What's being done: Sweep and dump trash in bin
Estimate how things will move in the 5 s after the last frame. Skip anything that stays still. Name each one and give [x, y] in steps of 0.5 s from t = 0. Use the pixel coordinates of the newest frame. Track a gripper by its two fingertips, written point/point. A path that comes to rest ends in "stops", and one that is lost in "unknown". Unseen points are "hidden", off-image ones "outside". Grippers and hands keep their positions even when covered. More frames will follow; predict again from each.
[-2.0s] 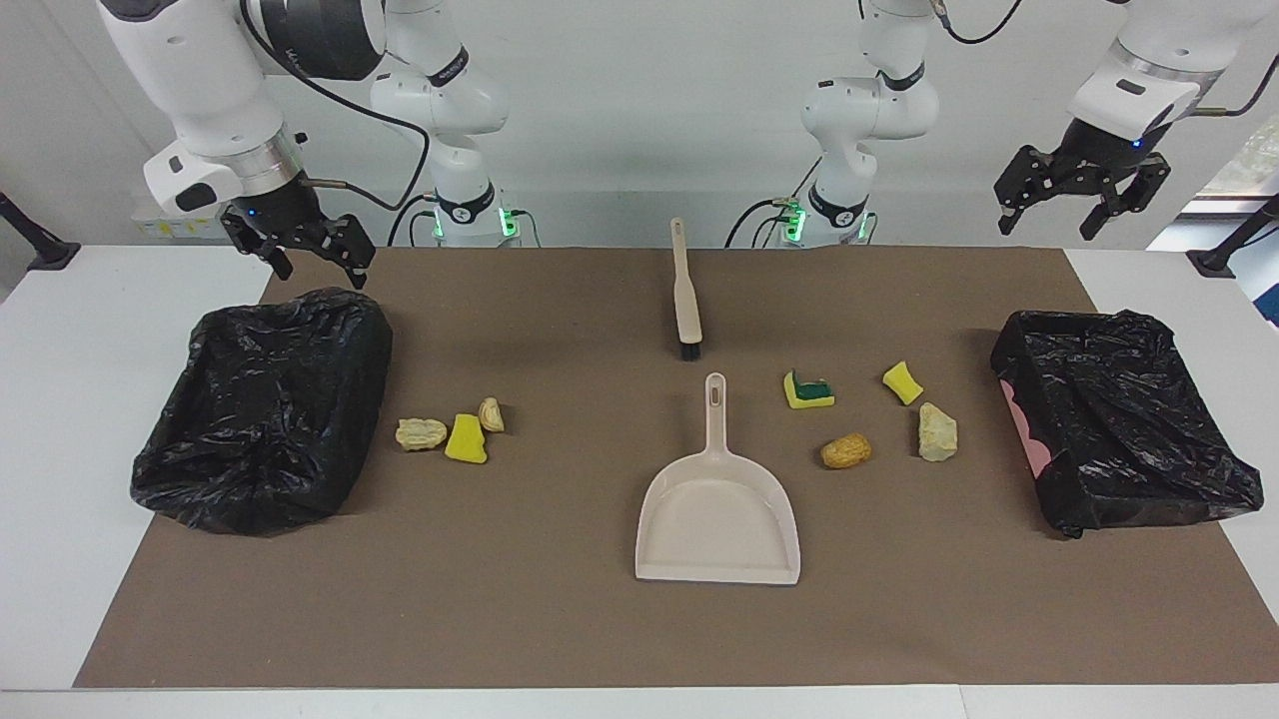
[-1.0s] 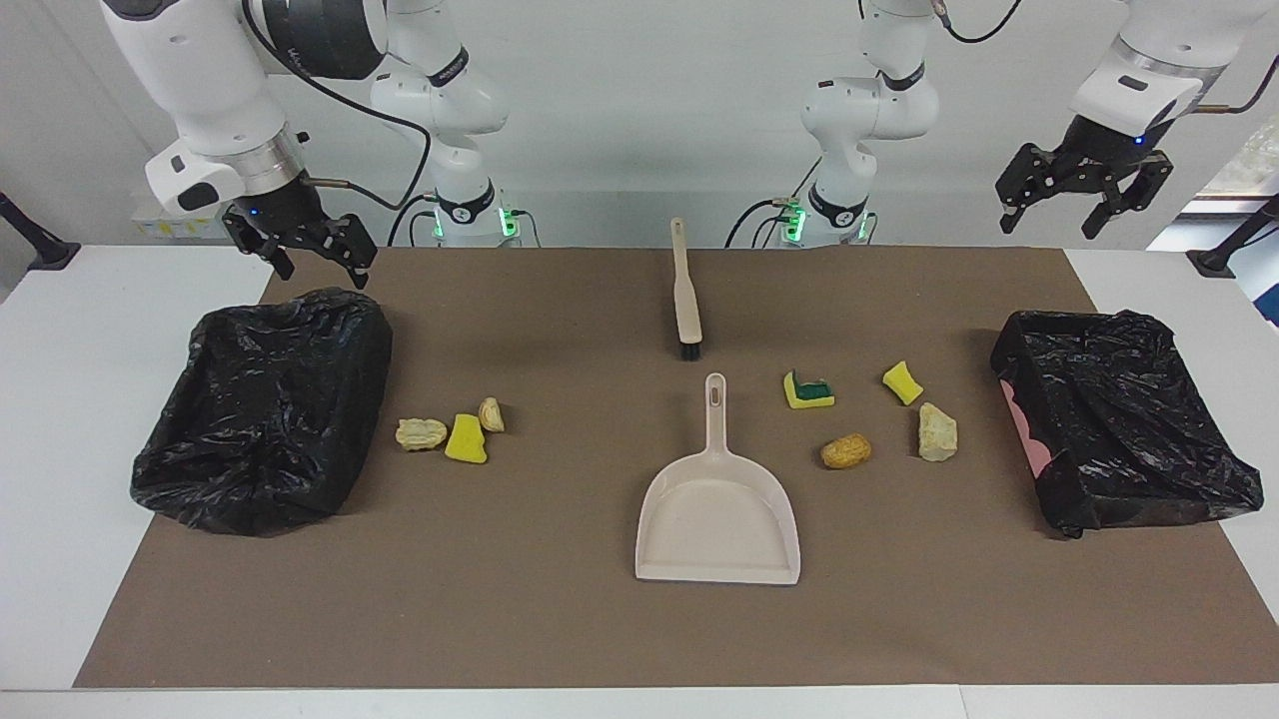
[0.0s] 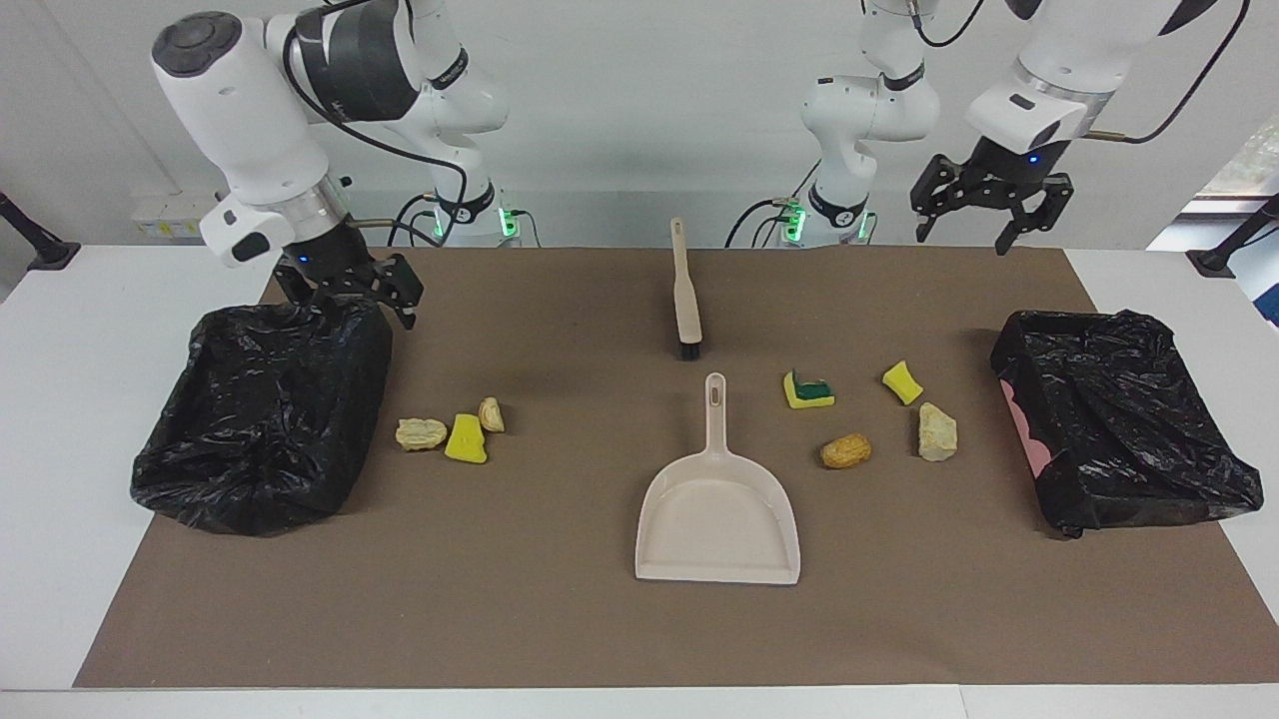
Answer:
beige dustpan: [717, 505] [717, 505] [717, 505] [717, 505] [716, 504] [713, 504] [709, 505] [701, 507] [687, 504] [677, 472] [676, 435]
beige hand brush with black bristles: [685, 296] [685, 296] [685, 296] hidden hidden hidden hidden [757, 312] [801, 327] [914, 361] [955, 376]
robot's left gripper: [884, 238]/[955, 250] [757, 243]/[818, 253] [701, 231]/[755, 237] [664, 229]/[713, 235] [654, 245]/[699, 248] [668, 251]/[694, 252] [676, 251]/[689, 251] [723, 256]/[737, 255] [813, 273]/[827, 271] [903, 311]/[917, 307] [918, 324]/[931, 319]
robot's right gripper: [376, 342]/[444, 341] [485, 398]/[549, 392] [620, 420]/[681, 418] [684, 434]/[742, 433] [688, 432]/[727, 432] [693, 434]/[713, 435] [691, 432]/[713, 432] [687, 424]/[706, 424] [631, 431]/[651, 426] [599, 419]/[612, 406] [601, 422]/[602, 404]

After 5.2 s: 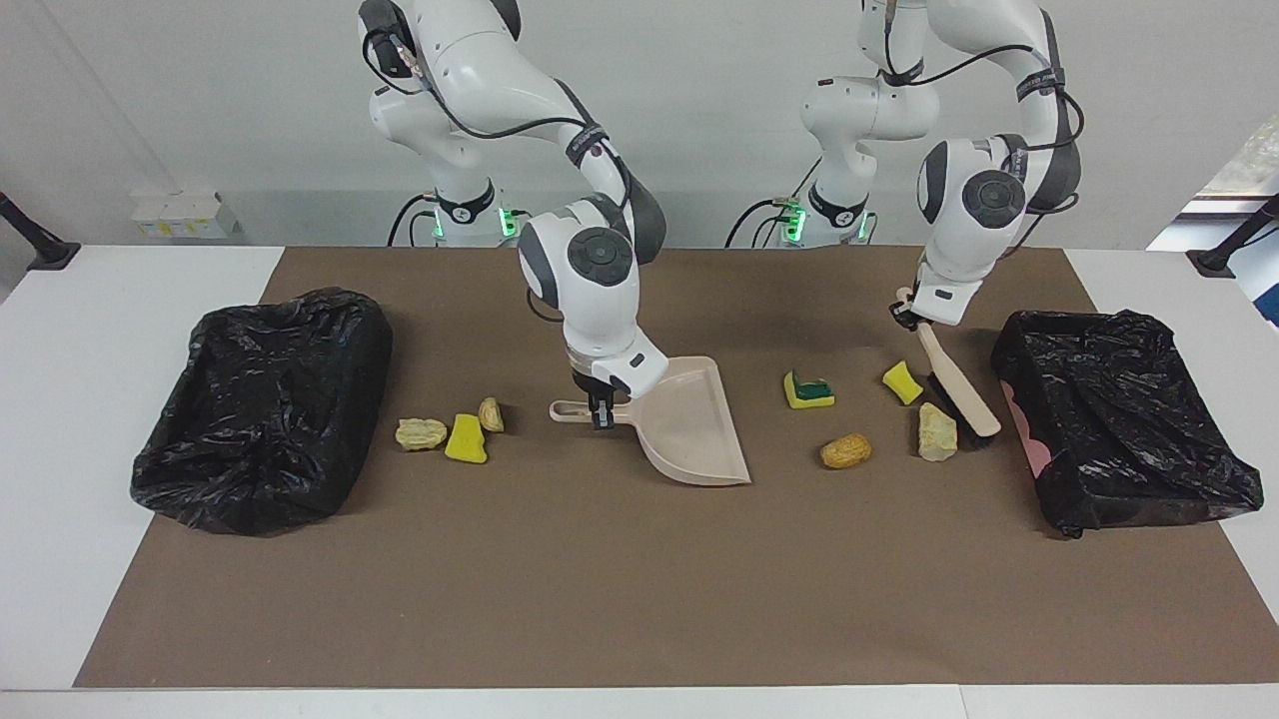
beige hand brush with black bristles: [953, 377] [932, 389] [833, 383] [778, 378] [743, 373] [789, 363] [853, 338] [829, 340] [786, 354] [754, 350] [741, 339]
green and yellow sponge piece: [807, 391] [807, 391] [775, 393] [741, 395] [710, 397] [711, 397] [709, 391] [708, 391] [705, 391] [698, 394] [691, 400]
small yellow sponge piece: [901, 382] [899, 382] [835, 372] [817, 369] [813, 369] [813, 369] [813, 369] [803, 375] [764, 392] [735, 393] [724, 392]
brown potato-like lump: [845, 451] [845, 451] [795, 453] [736, 428] [679, 397] [677, 397] [677, 393] [675, 393] [674, 393] stops
large pale bread chunk: [937, 431] [922, 435] [833, 445] [776, 448] [733, 449] [729, 449] [727, 443] [725, 443] [723, 444] [718, 447] [709, 451]
robot's left gripper: [911, 326]/[924, 321] [872, 339]/[886, 336] [804, 334]/[818, 334] [749, 329]/[762, 331] [738, 320]/[752, 322] [810, 289]/[824, 288] [820, 289]/[832, 285] [786, 294]/[797, 290] [750, 308]/[761, 305] [714, 303]/[727, 301] [710, 285]/[723, 283]
robot's right gripper: [599, 429]/[597, 412] [615, 420]/[612, 404] [622, 415]/[621, 399] [623, 416]/[623, 400] [625, 417]/[625, 401] [623, 410]/[623, 394] [623, 410]/[622, 393] [622, 410]/[622, 394] [618, 412]/[618, 396] [609, 412]/[612, 397] [601, 414]/[604, 398]

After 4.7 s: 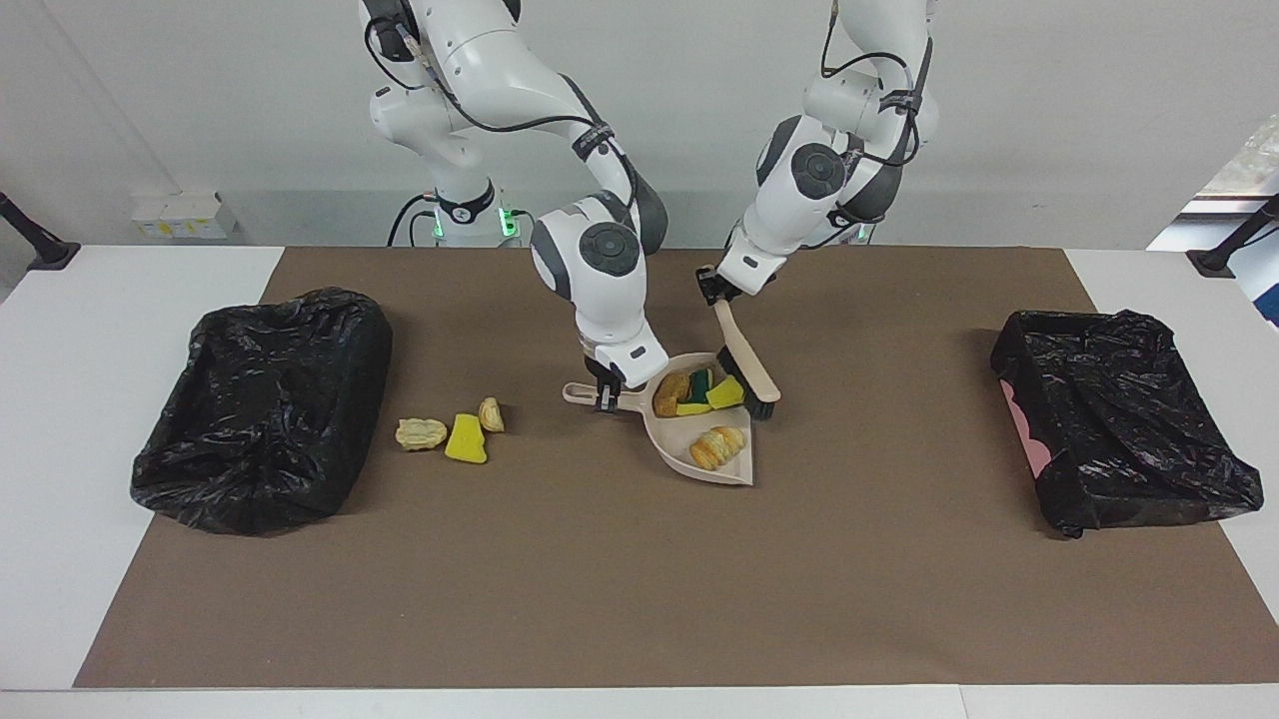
beige dustpan: [687, 415] [680, 421] [663, 431] [635, 444] [502, 452] [362, 428] [246, 389] [172, 360] [175, 346] [157, 320] [180, 317]
beige hand brush with black bristles: [741, 347] [741, 334] [741, 322] [730, 306] [702, 282] stops
green and yellow sponge piece: [693, 395] [690, 403] [678, 412] [652, 423] [523, 430] [391, 406] [277, 368] [204, 344] [262, 360] stops
small yellow sponge piece: [725, 393] [723, 391] [715, 398] [692, 409] [562, 408] [430, 383] [320, 348] [250, 330] [295, 346] stops
brown potato-like lump: [669, 393] [662, 397] [648, 407] [621, 420] [491, 426] [356, 403] [240, 364] [164, 334] [226, 356] [249, 371] [264, 382]
large pale bread chunk: [715, 447] [706, 453] [689, 465] [659, 480] [526, 488] [385, 463] [268, 423] [194, 398] [231, 403] [250, 418] [262, 429]
robot's left gripper: [706, 303]/[719, 301] [718, 275]/[731, 273] [716, 271]/[729, 268] [688, 243]/[701, 240] [676, 234]/[688, 232] [673, 231]/[685, 230] [678, 233]/[691, 232] [681, 236]/[694, 235] [670, 261]/[717, 260] [739, 285]/[795, 290] [848, 267]/[915, 276]
robot's right gripper: [609, 412]/[612, 397] [592, 415]/[595, 399] [583, 418]/[588, 401] [514, 444]/[520, 426] [393, 448]/[400, 429] [248, 419]/[259, 400] [112, 364]/[124, 346] [45, 334]/[57, 314] [68, 310]/[82, 292] outside/[12, 222] [86, 280]/[102, 263]

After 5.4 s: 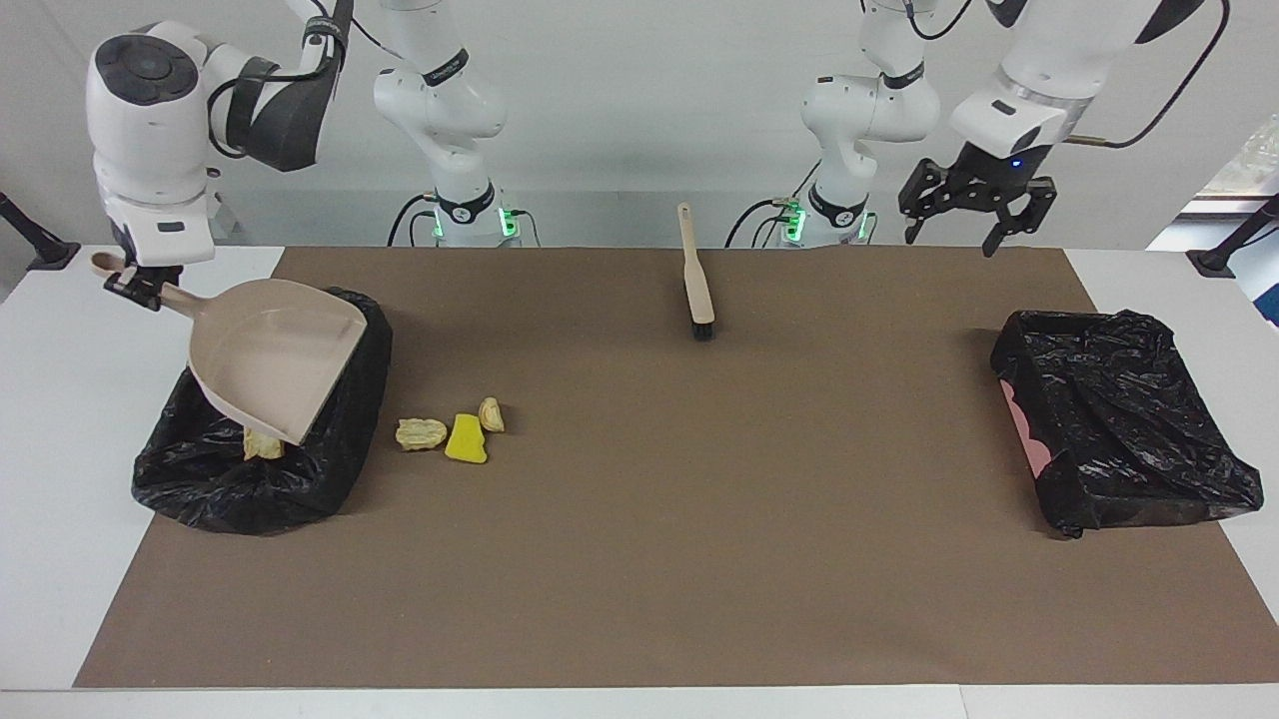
beige dustpan: [260, 350] [352, 392] [478, 435] [579, 456] [664, 462] [685, 463] stops
beige hand brush with black bristles: [695, 278] [695, 278] [695, 278] [695, 278] hidden hidden hidden [695, 278] [695, 278] [690, 280] [661, 293]
robot's left gripper: [943, 231]/[1017, 241] [998, 235]/[1076, 241] [1002, 232]/[1080, 239] [1016, 230]/[1095, 235] [1010, 229]/[1088, 235] [1005, 235]/[1085, 241] [919, 318]/[996, 329] [796, 376]/[863, 386] [697, 404]/[756, 412] [675, 389]/[730, 397] [677, 379]/[722, 386]
robot's right gripper: [184, 317]/[199, 301] [344, 356]/[363, 344] [491, 366]/[511, 361] [614, 379]/[634, 379] [676, 388]/[703, 388] [660, 356]/[714, 356] [676, 296]/[725, 293] [670, 260]/[712, 255] [668, 242]/[695, 241] [678, 243]/[691, 243] [657, 262]/[670, 263]

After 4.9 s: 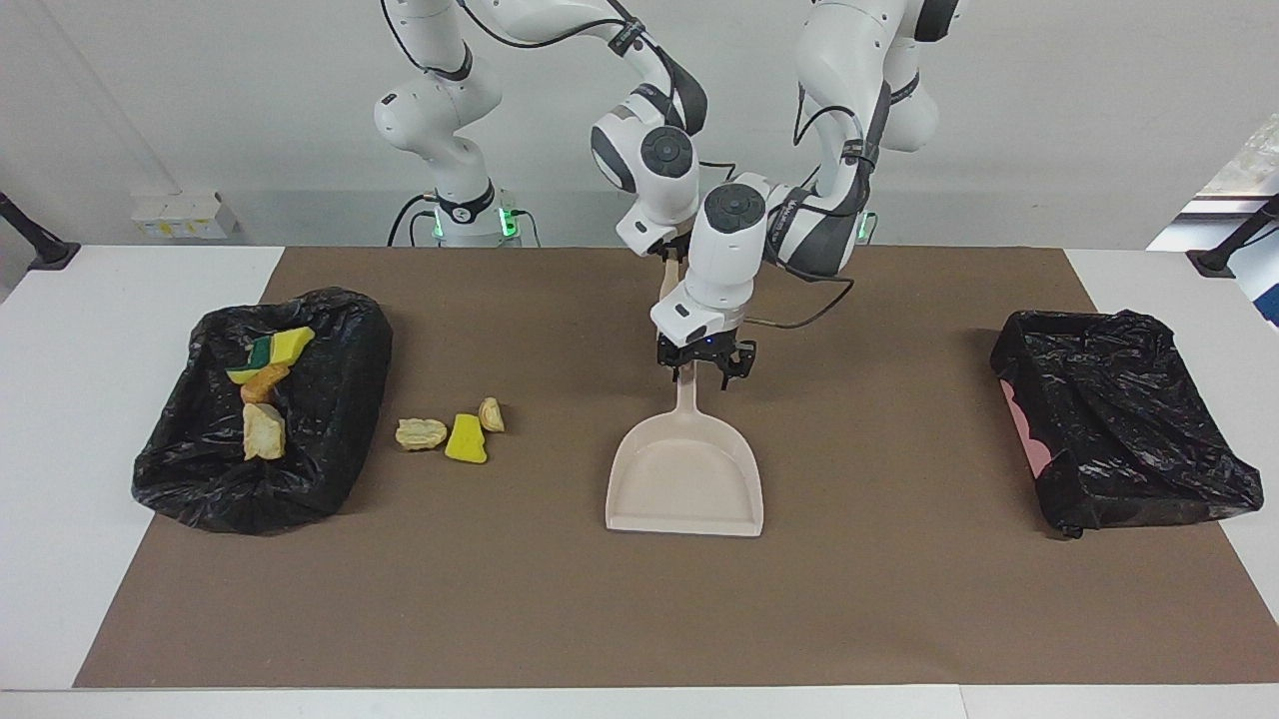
beige dustpan: [685, 463] [685, 463] [676, 469] [678, 467] [687, 456] [695, 438] [690, 419] [685, 401] [688, 400] [696, 406] [705, 411]
beige hand brush with black bristles: [669, 288] [621, 321] [521, 375] [478, 389] [392, 409] [423, 406] [492, 396] [568, 384] [634, 364] [597, 381] [594, 405]
oblong pale bread piece: [420, 433] [420, 433] [420, 433] [420, 433] [423, 433] [449, 428] [519, 421] [595, 414] [675, 409] [681, 415] [691, 421]
yellow sponge wedge: [466, 439] [466, 439] [466, 439] [466, 439] [466, 439] [480, 440] [543, 441] [606, 441] [643, 441] [645, 451] [658, 457]
small croissant piece: [492, 415] [492, 415] [492, 415] [492, 415] [492, 415] [500, 413] [548, 397] [598, 381] [639, 371] [654, 377] [664, 383]
robot's left gripper: [677, 379]/[723, 386] [674, 377]/[717, 384] [681, 383]/[699, 386] [711, 383]/[729, 390] [752, 379]/[765, 392] [767, 381]/[775, 396] [762, 369]/[768, 384] [764, 365]/[770, 380] [766, 364]/[772, 379] [775, 369]/[782, 383] [781, 371]/[789, 386]
robot's right gripper: [666, 258]/[679, 259] [612, 284]/[626, 286] [527, 324]/[542, 327] [410, 349]/[426, 352] [388, 348]/[404, 351] [451, 349]/[466, 350] [529, 338]/[544, 339] [605, 324]/[619, 324] [641, 300]/[656, 298] [571, 330]/[587, 328] [584, 359]/[598, 356]

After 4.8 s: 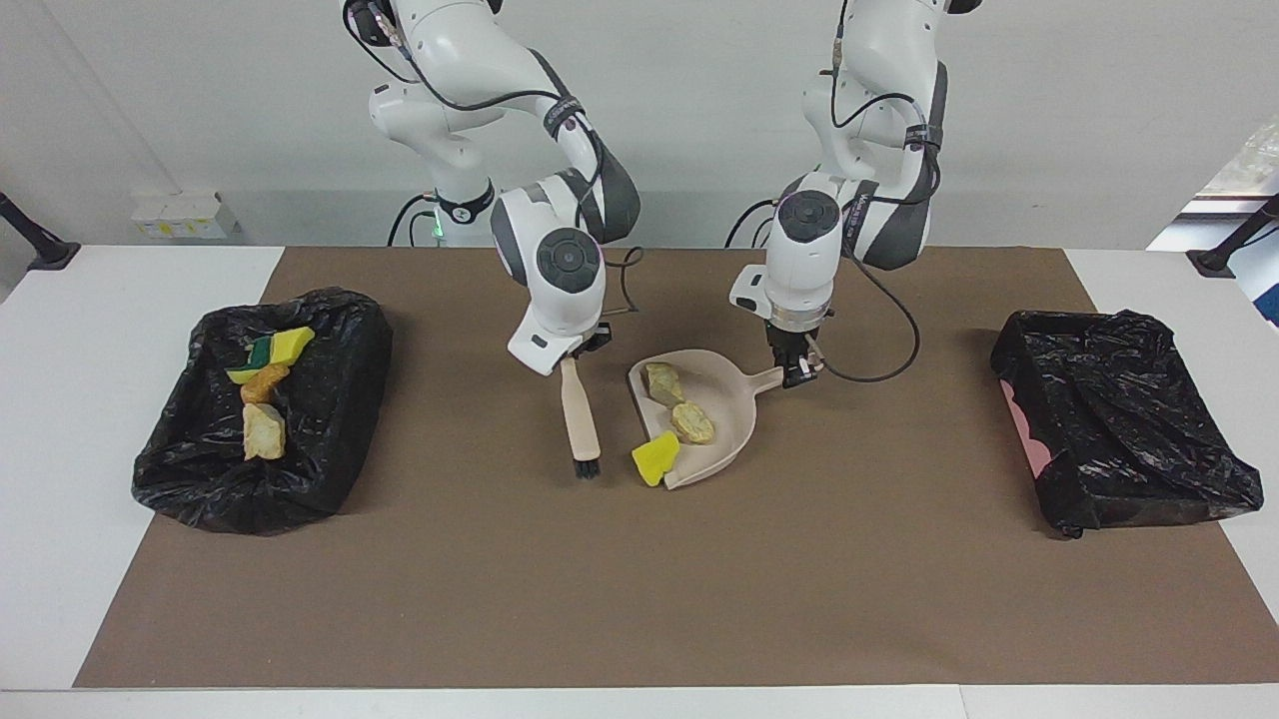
beige dustpan: [705, 411] [705, 411] [706, 412] [719, 418] [822, 427] [878, 414] [1009, 389] [1160, 351] [1221, 345] [1245, 338] [1255, 330]
beige hand brush with black bristles: [578, 407] [625, 398] [651, 387] [627, 382] [652, 333] [665, 321] [688, 301] stops
oblong pale bread piece: [691, 421] [694, 420] [718, 410] [731, 416] [834, 425] [888, 413] [1013, 388] [1164, 347] [1217, 341] [1151, 362] [1127, 379]
yellow sponge wedge: [655, 457] [669, 453] [708, 440] [721, 446] [826, 459] [882, 445] [1014, 418] [1176, 377] [1229, 373] [1198, 379] [1167, 403]
small croissant piece: [664, 383] [665, 383] [674, 384] [684, 390] [778, 397] [829, 386] [950, 363] [1092, 335] [1149, 334] [1092, 365] [1085, 364]
robot's left gripper: [781, 371]/[789, 386] [781, 371]/[789, 386] [783, 372]/[791, 386] [812, 384]/[821, 399] [921, 376]/[933, 391] [1059, 343]/[1075, 358] [1211, 290]/[1234, 302] outside outside outside outside
robot's right gripper: [564, 360]/[579, 358] [622, 340]/[635, 335] [610, 343]/[624, 338] [593, 320]/[607, 316] [635, 283]/[649, 281] [671, 259]/[685, 258] [681, 261]/[694, 260] [666, 255]/[711, 254] [614, 282]/[668, 282] [497, 317]/[559, 312] [362, 330]/[434, 327]

